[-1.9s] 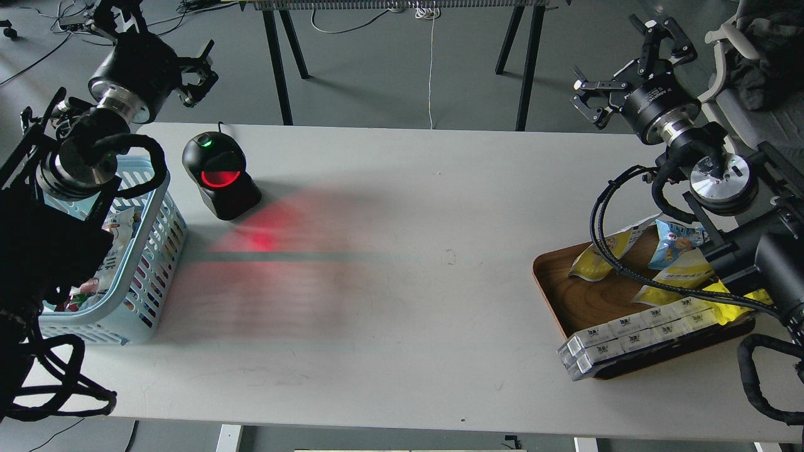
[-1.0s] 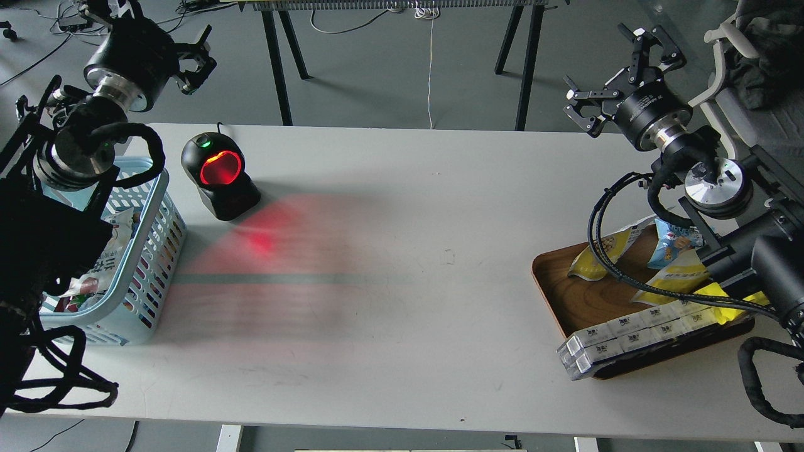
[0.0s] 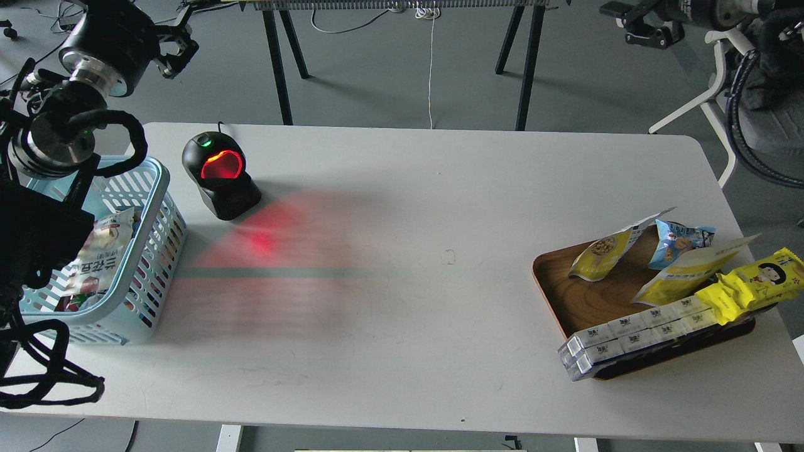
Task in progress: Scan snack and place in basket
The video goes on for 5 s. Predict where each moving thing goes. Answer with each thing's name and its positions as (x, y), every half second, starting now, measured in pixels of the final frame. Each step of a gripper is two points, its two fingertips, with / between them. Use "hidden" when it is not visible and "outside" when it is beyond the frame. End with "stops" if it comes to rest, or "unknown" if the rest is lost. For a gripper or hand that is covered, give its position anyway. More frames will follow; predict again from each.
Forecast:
yellow and white snack pouch: (612, 250) (612, 250) (612, 250) (612, 250) (612, 250) (610, 250) (609, 239) (582, 177) (497, 92) (423, 149) (382, 206)
robot's left gripper: outside/(199, 18) outside/(207, 18) outside/(216, 25) outside/(223, 27) outside/(222, 33) outside/(216, 31) outside/(218, 33) outside/(225, 35) stops
robot's right gripper: outside/(606, 5) (663, 57)/(688, 126) (665, 166)/(695, 224) (623, 186)/(649, 238) (619, 186)/(637, 231) (614, 220)/(617, 228) (621, 222)/(621, 222) (622, 125)/(623, 125) (518, 54)/(518, 54) (432, 115)/(432, 115) (389, 177)/(389, 177)

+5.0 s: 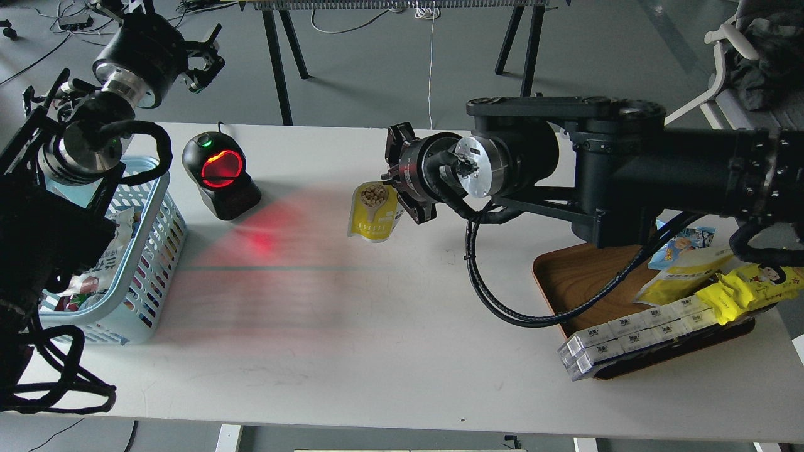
yellow and white snack pouch: (381, 208) (371, 231) (374, 234) (377, 229) stops
robot's left gripper: outside/(227, 36) outside/(227, 40) outside/(226, 41) outside/(225, 42) outside/(220, 33) outside outside outside (158, 47)/(94, 35) (250, 69)/(190, 32) (358, 164)/(314, 118)
robot's right gripper: (388, 178)/(388, 178) (374, 208)/(374, 208) (370, 205)/(373, 214) (366, 176)/(382, 224) (409, 98)/(421, 157) outside/(561, 46) outside/(686, 15) outside/(689, 31) (757, 11)/(694, 59) (725, 39)/(668, 83) (704, 44)/(650, 87)

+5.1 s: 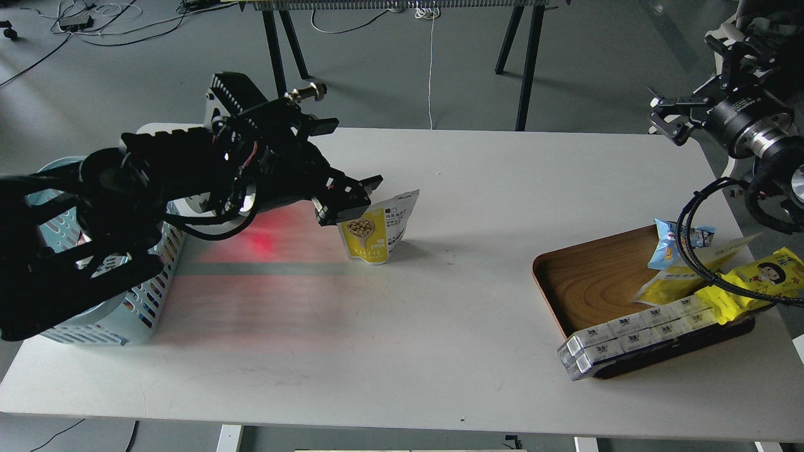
yellow and white snack pouch: (377, 227) (377, 227) (377, 227) (377, 227) (380, 227) (362, 205) (324, 167) (290, 146) (256, 189) (252, 192) (236, 186)
robot's left gripper: (375, 180)/(333, 131) (397, 216)/(362, 168) (399, 222)/(371, 186) (386, 204)/(384, 201) (388, 206)/(388, 206) (388, 145)/(388, 145) (355, 52)/(355, 52) (280, 102)/(280, 102) (252, 149)/(252, 149) (256, 162)/(256, 162) (239, 154)/(239, 154)

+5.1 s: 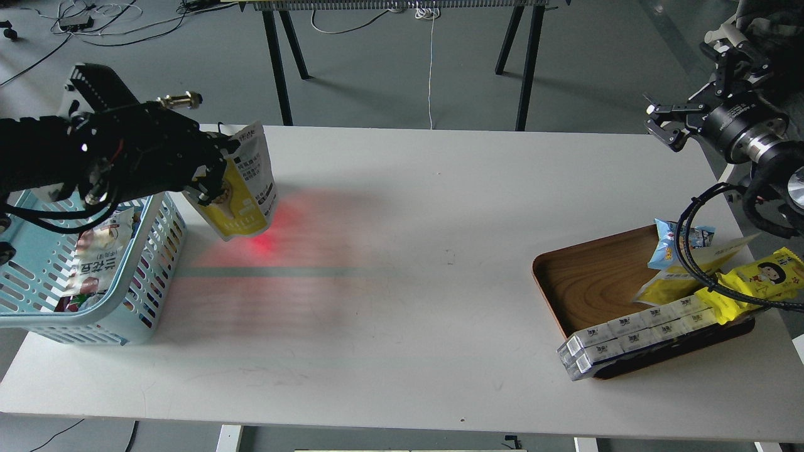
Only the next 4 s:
yellow and white snack pouch: (234, 185) (125, 133) (41, 177) (44, 234) (52, 255) (44, 266) stops
robot's left gripper: (226, 142)/(226, 142) (70, 69)/(70, 69) outside (10, 201)/(10, 201) (27, 219)/(8, 209) (27, 163)/outside outside outside/(227, 0) outside/(259, 33)
robot's right gripper: (698, 50)/(645, 93) (694, 52)/(641, 95) (686, 53)/(635, 96) (684, 57)/(633, 99) (677, 60)/(628, 102) (676, 55)/(625, 99) (684, 28)/(628, 75) (705, 27)/(646, 75) (721, 38)/(658, 81)

